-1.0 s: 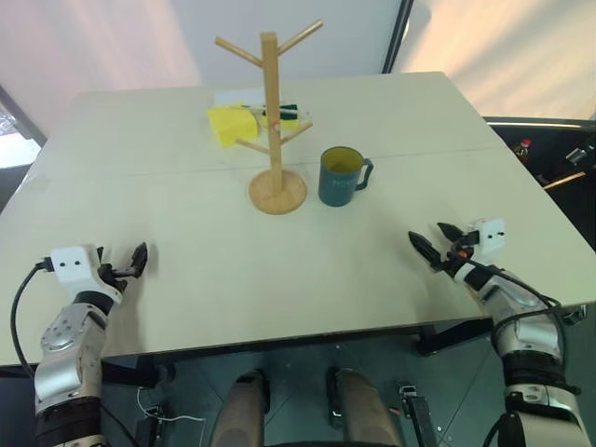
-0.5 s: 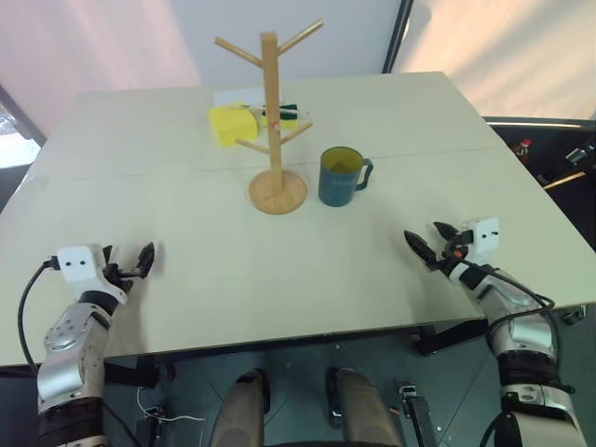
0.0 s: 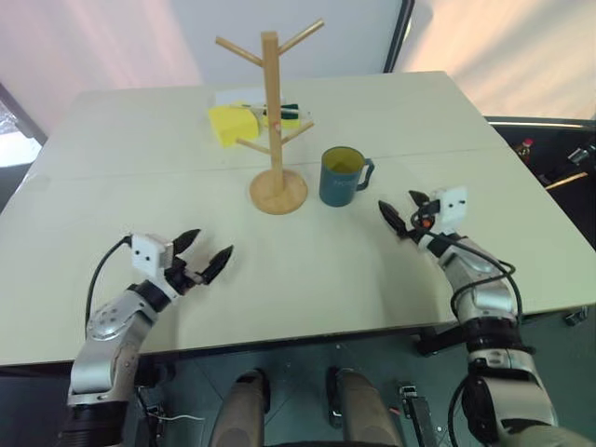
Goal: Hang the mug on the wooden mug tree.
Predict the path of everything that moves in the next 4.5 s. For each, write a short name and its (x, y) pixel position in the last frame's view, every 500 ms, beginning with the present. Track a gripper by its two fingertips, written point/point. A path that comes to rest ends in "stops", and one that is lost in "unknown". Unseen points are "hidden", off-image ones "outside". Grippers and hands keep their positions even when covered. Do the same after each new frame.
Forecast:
teal mug with yellow interior: (343, 176) (341, 175) (337, 175) (332, 178) (332, 185) (290, 175) (262, 158) (265, 158) (268, 158) (276, 159)
left gripper: (200, 229)/(233, 245) (238, 223)/(268, 248) (238, 223)/(268, 248) (234, 222)/(263, 247) (210, 216)/(244, 239) (185, 193)/(222, 217) (196, 187)/(229, 218) (195, 179)/(228, 210) (198, 171)/(230, 204) (198, 169)/(231, 202)
right gripper: (378, 200)/(409, 191) (364, 183)/(395, 174) (354, 175)/(377, 166) (353, 165)/(357, 159) (354, 163)/(357, 159) (307, 146)/(311, 141) (282, 125)/(286, 119) (277, 126)/(281, 121) (272, 129)/(275, 124) (273, 131)/(277, 126)

